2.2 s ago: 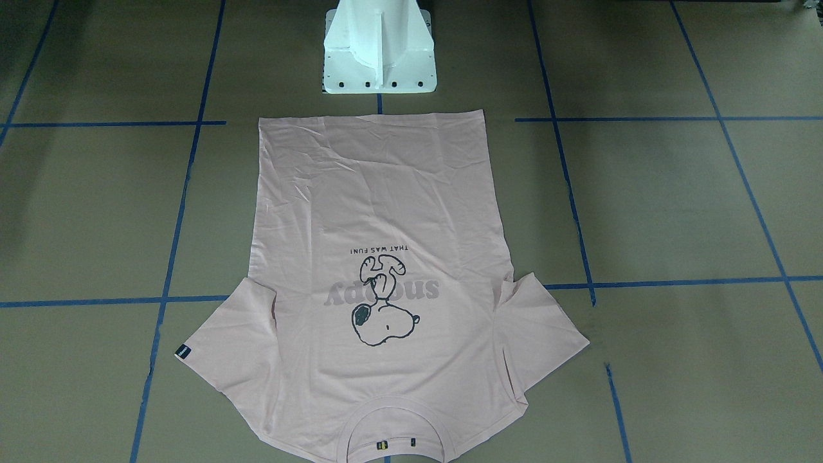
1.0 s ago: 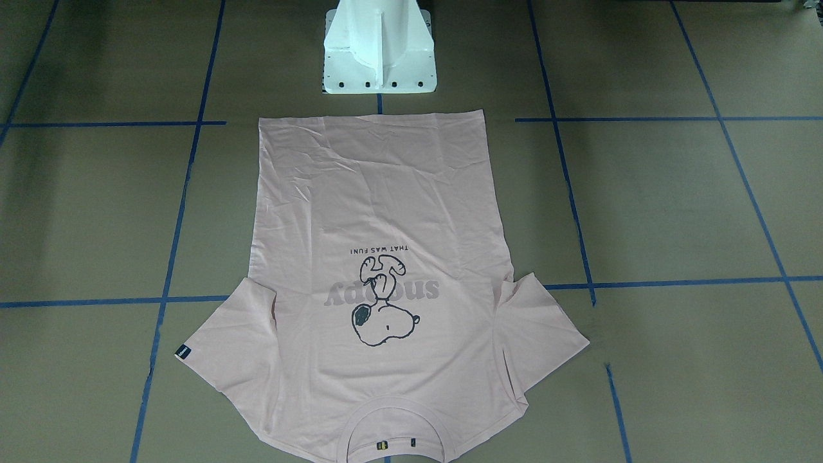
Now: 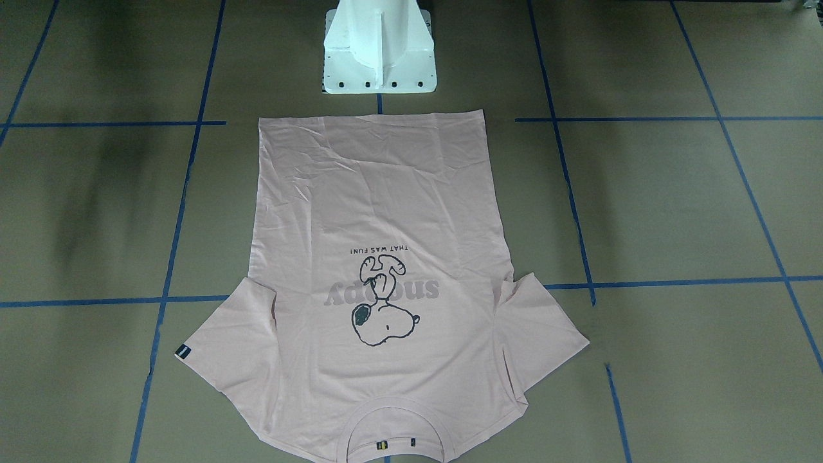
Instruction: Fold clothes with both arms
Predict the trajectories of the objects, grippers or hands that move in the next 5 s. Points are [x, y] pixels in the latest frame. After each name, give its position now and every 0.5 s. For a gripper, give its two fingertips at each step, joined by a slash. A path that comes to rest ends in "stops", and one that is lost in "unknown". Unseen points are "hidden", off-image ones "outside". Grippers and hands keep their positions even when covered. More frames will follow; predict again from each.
robot's left gripper: outside outside outside outside outside outside outside outside outside outside [781, 292]/[722, 267]
robot's right gripper: outside [132, 342]/[82, 345] [192, 354]/[153, 356] [207, 348]/[174, 349] [199, 353]/[170, 353] [194, 354]/[174, 354] [194, 358]/[193, 358] [257, 349]/[255, 348] [296, 345]/[287, 343] [321, 342]/[268, 338] [199, 331]/[133, 344]

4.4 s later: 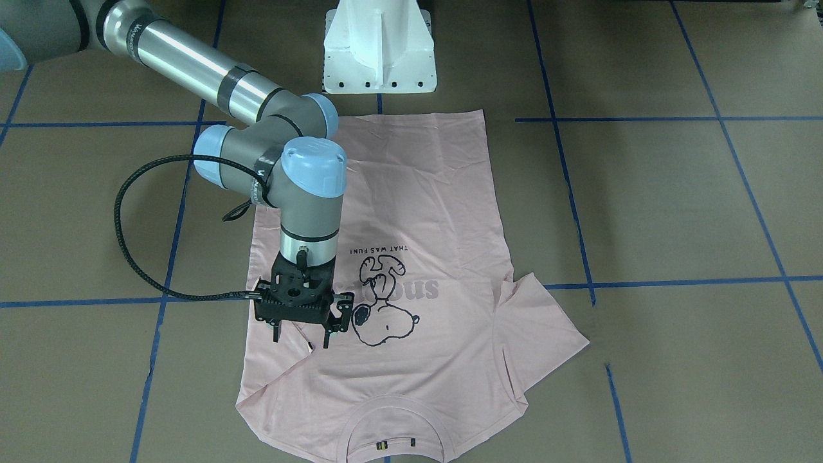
robot's left gripper: outside [818, 282]/[756, 254] [676, 319]/[624, 302] [596, 334]/[564, 330] [590, 341]/[562, 338] [589, 344]/[564, 342] [589, 348]/[568, 347] [577, 348]/[576, 348] [563, 334]/[563, 334] [503, 321]/[503, 321] [476, 344]/[476, 344]
robot's right gripper: [321, 344]/[281, 339] [241, 334]/[178, 342] [109, 321]/[39, 344] [86, 318]/[15, 342] [84, 317]/[13, 340] [83, 316]/[12, 340] stops

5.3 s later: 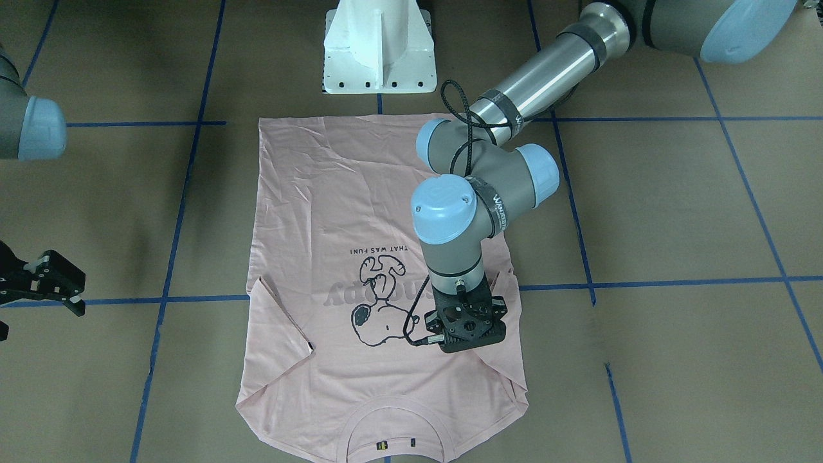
robot's left gripper: [467, 344]/[467, 344] [469, 318]/[434, 319] [493, 239]/[442, 229] [496, 158]/[451, 148] [489, 126]/[453, 123] [486, 123]/[461, 123] [482, 122]/[463, 122] [484, 122]/[465, 122] [488, 123]/[471, 123] [477, 119]/[476, 119] [473, 117]/[473, 117]
robot's right gripper: [81, 311]/[10, 334] [106, 302]/[39, 320] [200, 221]/[146, 234] [253, 139]/[207, 146] [274, 113]/[231, 118] [275, 111]/[233, 116] [274, 112]/[232, 116] [274, 112]/[232, 116] [275, 112]/[232, 116] [275, 112]/[233, 116] [282, 108]/[240, 112]

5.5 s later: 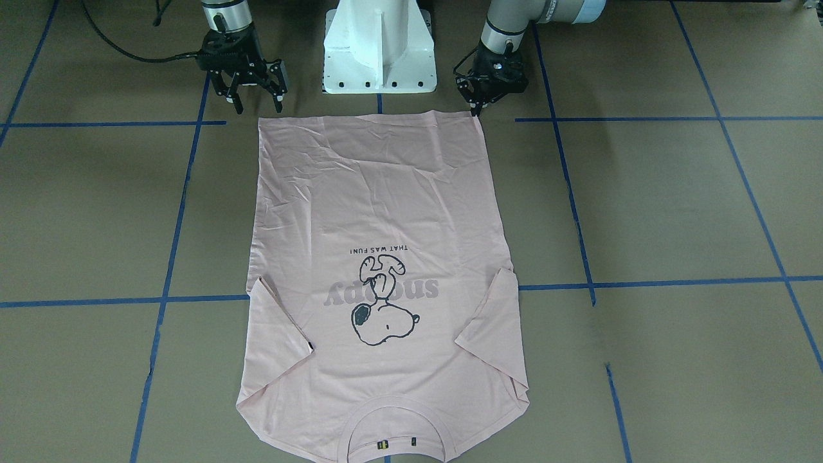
pink Snoopy T-shirt: [381, 289] [381, 289] [381, 289] [381, 289] [381, 289] [381, 289] [381, 289] [382, 271] [384, 231] [386, 201] [386, 201]
robot's left gripper: [473, 118]/[473, 118] [474, 123]/[474, 123] [475, 124]/[475, 124] [476, 125]/[475, 125] [477, 126]/[476, 126] [478, 127]/[477, 127] [478, 127]/[477, 127] [477, 120]/[477, 120] [490, 51]/[490, 51] outside [496, 67]/[496, 66]
robot's right gripper: [279, 111]/[242, 113] [268, 122]/[243, 121] [272, 124]/[248, 123] [274, 124]/[250, 124] [273, 124]/[252, 124] [272, 126]/[255, 126] [268, 126]/[265, 126] [269, 119]/[268, 119] [257, 64]/[256, 64] [245, 3]/[245, 3] [252, 51]/[251, 51]

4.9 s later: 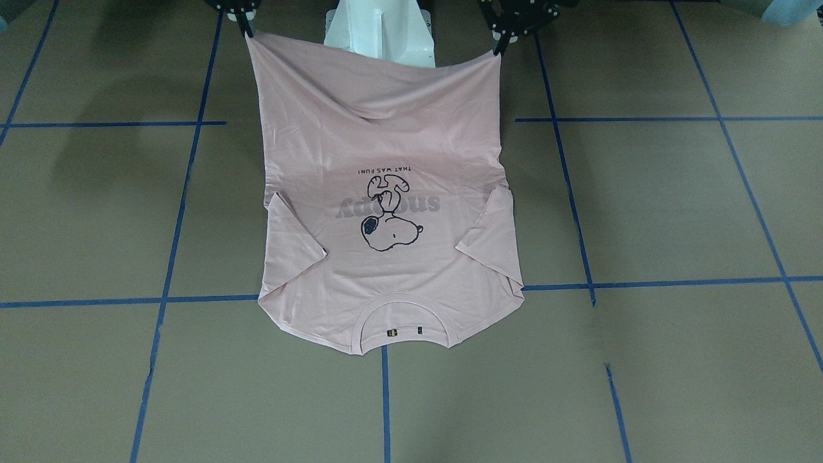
pink Snoopy T-shirt: [386, 197] [389, 219] [391, 242] [393, 260] [393, 265] [393, 265] [393, 265] [393, 265] [400, 266] [417, 270] [439, 278]
robot's left gripper: [495, 48]/[494, 48] [509, 148]/[509, 148] [514, 221]/[514, 220] [530, 299]/[529, 299] [553, 330]/[530, 327] [571, 284]/[520, 272] [542, 211]/[501, 203] [514, 193]/[492, 189] [501, 190]/[491, 189] [507, 192]/[506, 192] [585, 265]/[584, 265]
robot's right gripper: [250, 35]/[249, 35] [272, 135]/[271, 135] [273, 215]/[272, 215] [271, 307]/[269, 307] [252, 353]/[222, 351] [266, 343]/[211, 344] [267, 339]/[212, 341] stops

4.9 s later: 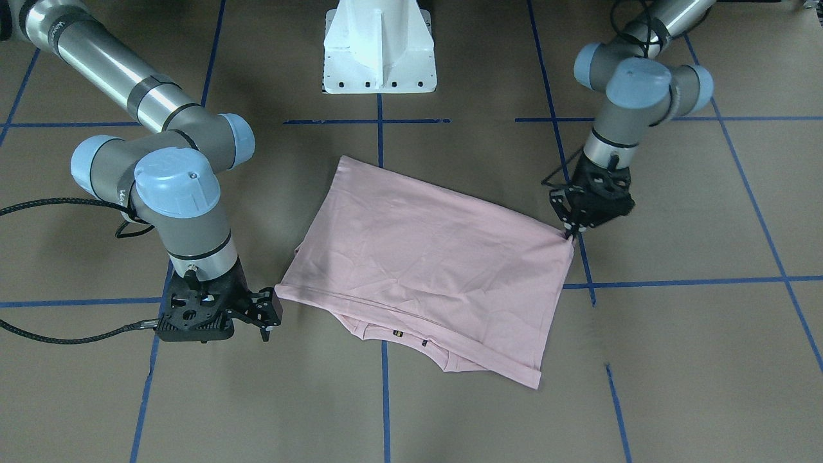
pink Snoopy T-shirt: [431, 273] [476, 306] [517, 337] [517, 337] [517, 337] [517, 337] [517, 337] [517, 337] [510, 333] [500, 328] [490, 322]
robot's left gripper: [570, 244]/[569, 244] [631, 384]/[631, 384] [663, 437]/[649, 434] [716, 420]/[651, 401] [708, 413]/[644, 394] [696, 406]/[634, 388] [696, 403]/[634, 385] [696, 402]/[635, 384] [696, 402]/[635, 384] [696, 401]/[635, 383] [687, 394]/[626, 377]
robot's right gripper: [265, 336]/[209, 338] [265, 336]/[209, 338] [277, 334]/[221, 336] [360, 309]/[312, 304] [432, 278]/[392, 271] [441, 261]/[411, 254] [436, 257]/[411, 251] [434, 255]/[409, 249] [425, 253]/[416, 250] [418, 247]/[416, 247] [377, 218]/[374, 217]

